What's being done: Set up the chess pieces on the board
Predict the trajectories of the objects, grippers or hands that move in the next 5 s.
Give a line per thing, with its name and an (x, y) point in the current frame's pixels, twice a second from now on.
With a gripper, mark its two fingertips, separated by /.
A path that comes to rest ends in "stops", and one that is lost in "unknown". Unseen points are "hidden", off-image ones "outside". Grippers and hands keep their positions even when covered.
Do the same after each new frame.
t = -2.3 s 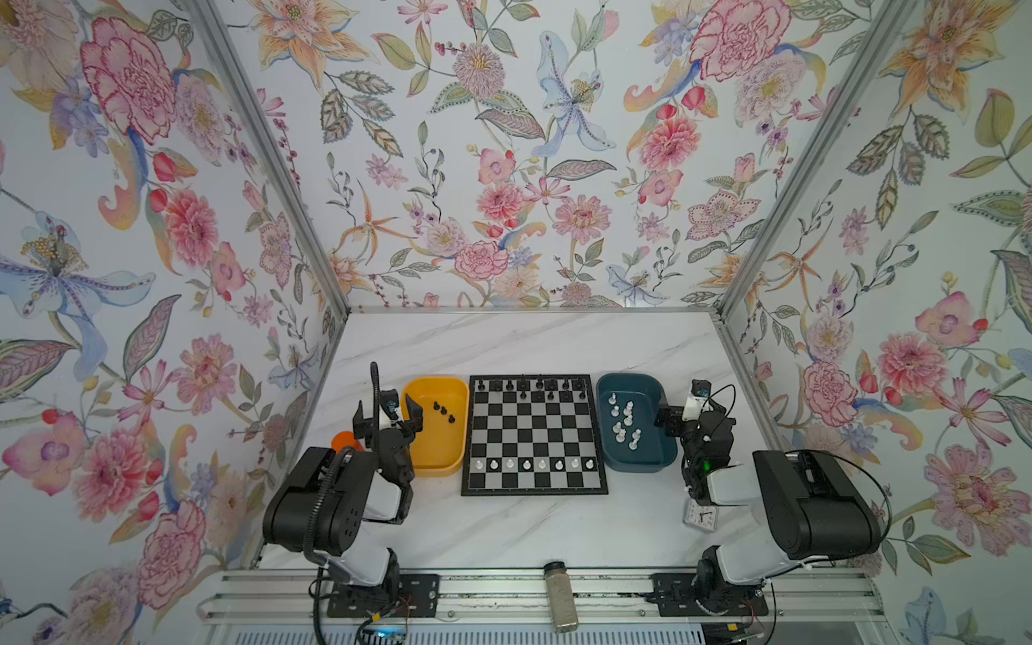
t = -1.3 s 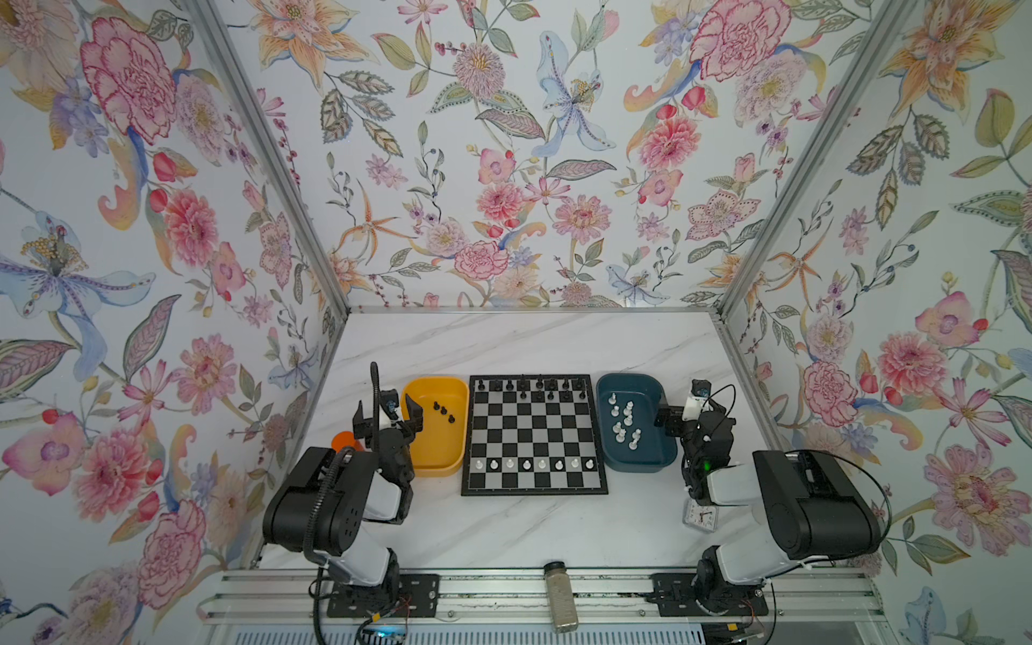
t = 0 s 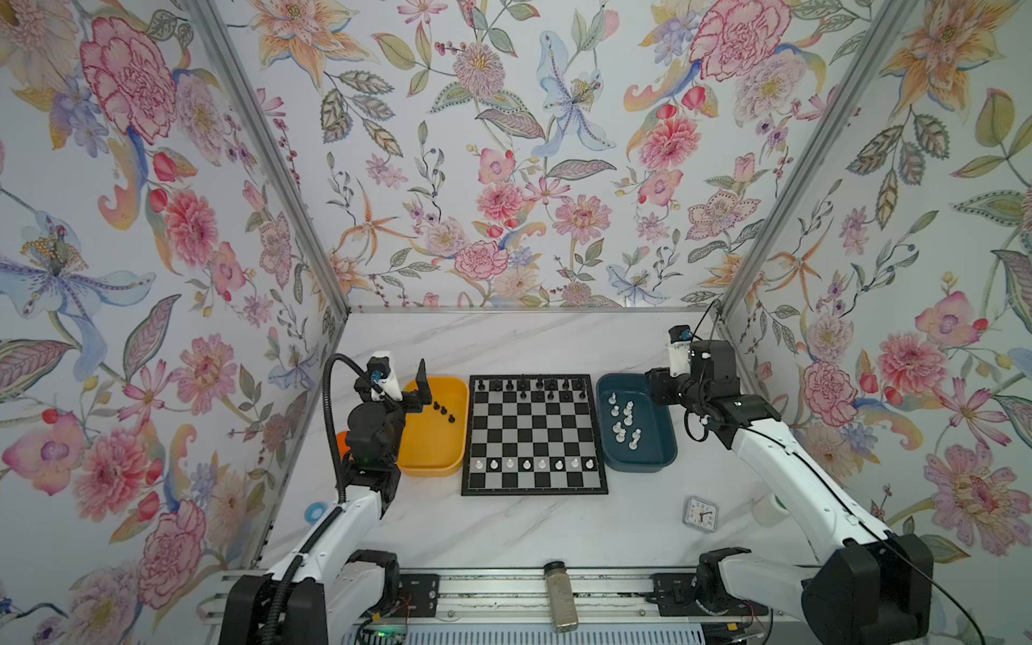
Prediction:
robot's right gripper: (646, 376)/(667, 374) (615, 380)/(623, 379) (612, 390)/(620, 389) (610, 393)/(618, 393) (612, 392)/(619, 391) (612, 395)/(619, 394) (611, 396)/(619, 395) (611, 397)/(617, 397) (611, 398)/(616, 398) (613, 398)/(615, 398) (615, 380)/(617, 380)

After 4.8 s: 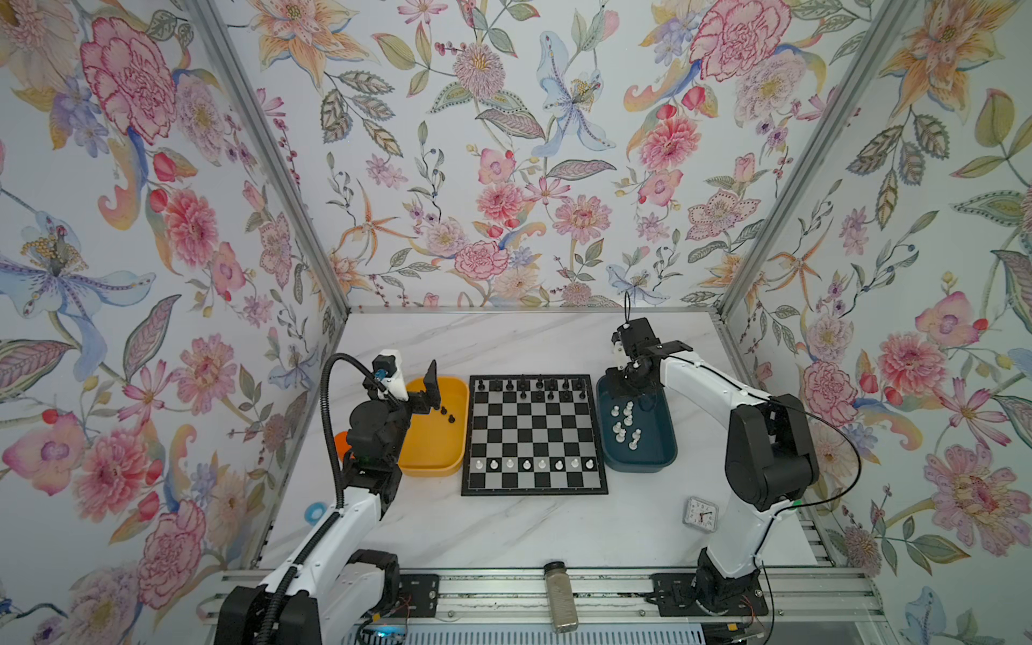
robot's right gripper: (615, 390)/(617, 390) (603, 383)/(605, 383) (584, 434)/(585, 433) (584, 469)/(586, 468) (575, 477)/(576, 476) (573, 477)/(575, 477) (572, 477)/(576, 476) (574, 481)/(583, 477) (595, 422)/(607, 420) (617, 409)/(628, 407) (611, 409)/(622, 407)

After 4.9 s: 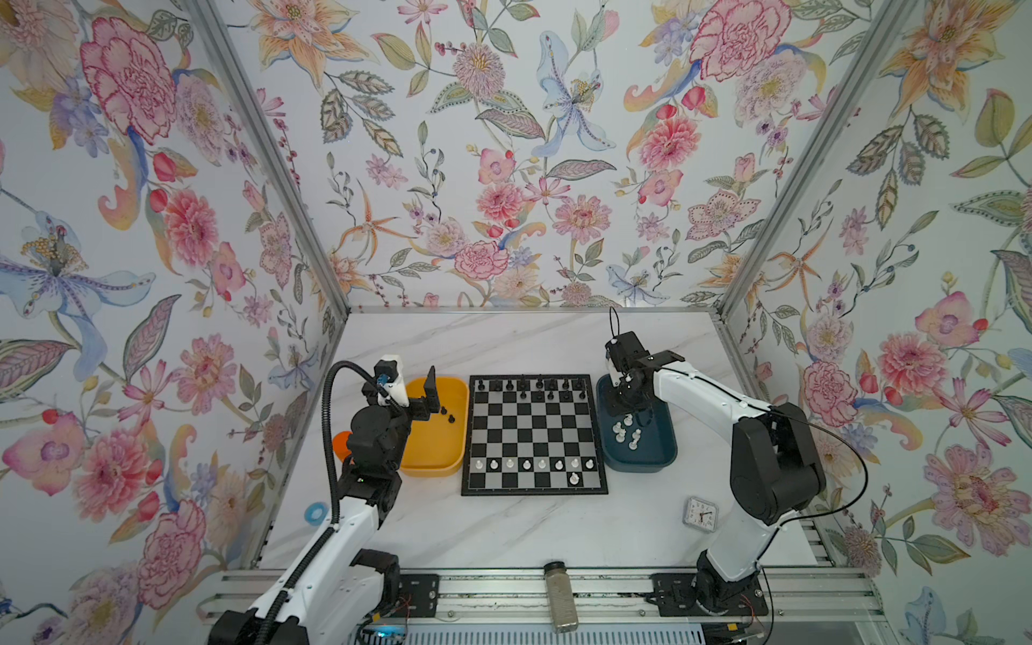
robot's right gripper: (612, 408)/(623, 406) (611, 409)/(622, 408) (610, 408)/(621, 406) (610, 408)/(620, 407) (611, 409)/(620, 408) (610, 412)/(618, 411) (613, 411)/(616, 410) (616, 405)/(619, 405) (606, 426)/(609, 425) (605, 475)/(608, 474) (594, 483)/(597, 482)

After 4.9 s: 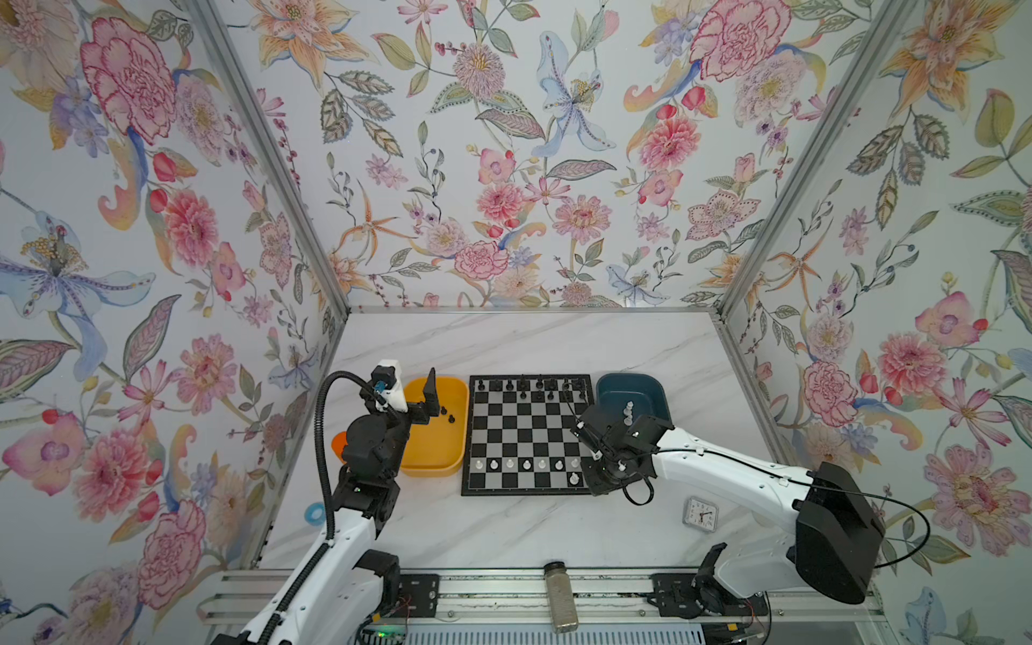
robot's left gripper: (391, 367)/(434, 370) (391, 367)/(434, 370) (391, 367)/(434, 370) (391, 367)/(434, 370) (391, 367)/(434, 370) (391, 367)/(434, 370) (391, 367)/(434, 370) (396, 360)/(436, 362) (406, 364)/(433, 364) (416, 388)/(435, 390) (420, 397)/(433, 397)
robot's right gripper: (597, 481)/(600, 481) (593, 483)/(596, 483) (589, 479)/(592, 478) (589, 478)/(592, 477) (591, 479)/(593, 478) (591, 479)/(593, 478) (590, 480)/(601, 476) (593, 417)/(605, 414) (597, 380)/(609, 378) stops

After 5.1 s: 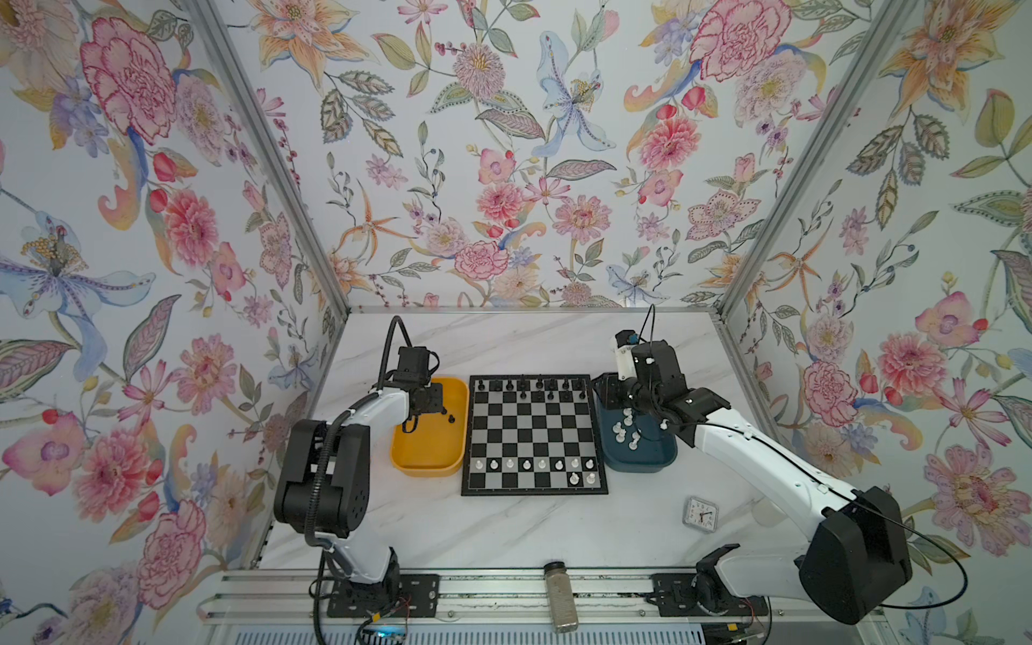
robot's left gripper: (421, 398)/(433, 398) (426, 399)/(439, 398) (428, 403)/(439, 402) (429, 403)/(438, 403) (432, 404)/(439, 404) (434, 404)/(437, 404) (432, 396)/(435, 396) (454, 366)/(457, 366) (477, 381)/(480, 382) (480, 391)/(483, 391) (481, 394)/(484, 395)

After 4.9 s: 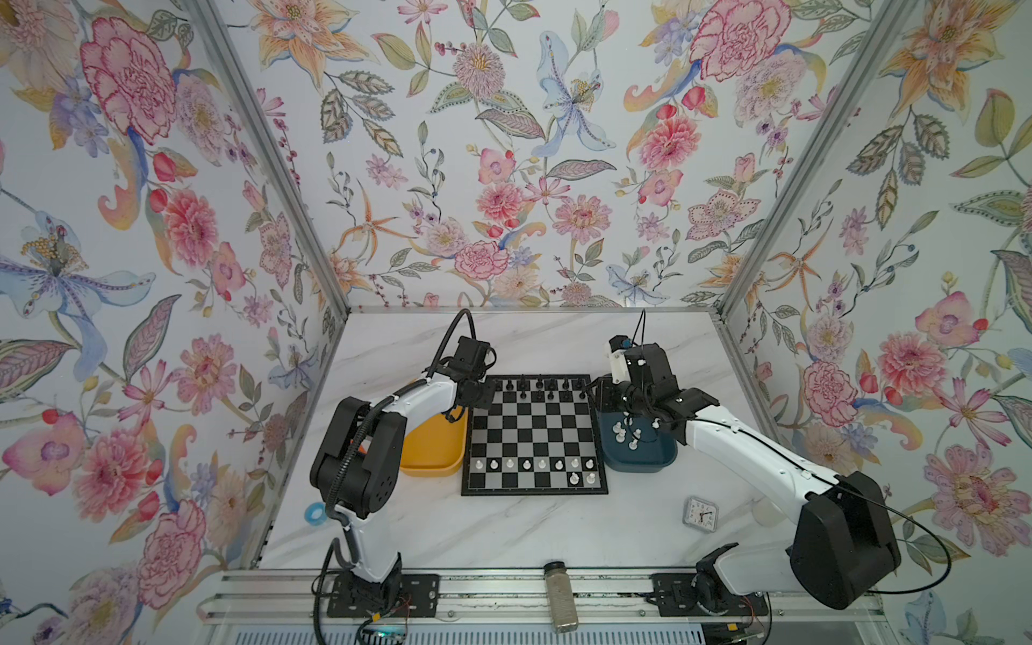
robot's left gripper: (481, 394)/(484, 395) (481, 393)/(484, 394) (481, 394)/(484, 394) (481, 394)/(484, 394) (479, 393)/(486, 395) (478, 391)/(487, 393) (474, 370)/(486, 372) (450, 358)/(469, 361) (437, 357)/(458, 360) stops
robot's right gripper: (586, 389)/(596, 388) (586, 389)/(596, 388) (586, 389)/(596, 389) (586, 389)/(596, 389) (586, 389)/(596, 389) (586, 389)/(596, 389) (594, 390)/(605, 390) (627, 389)/(641, 389) (625, 401)/(640, 400) stops

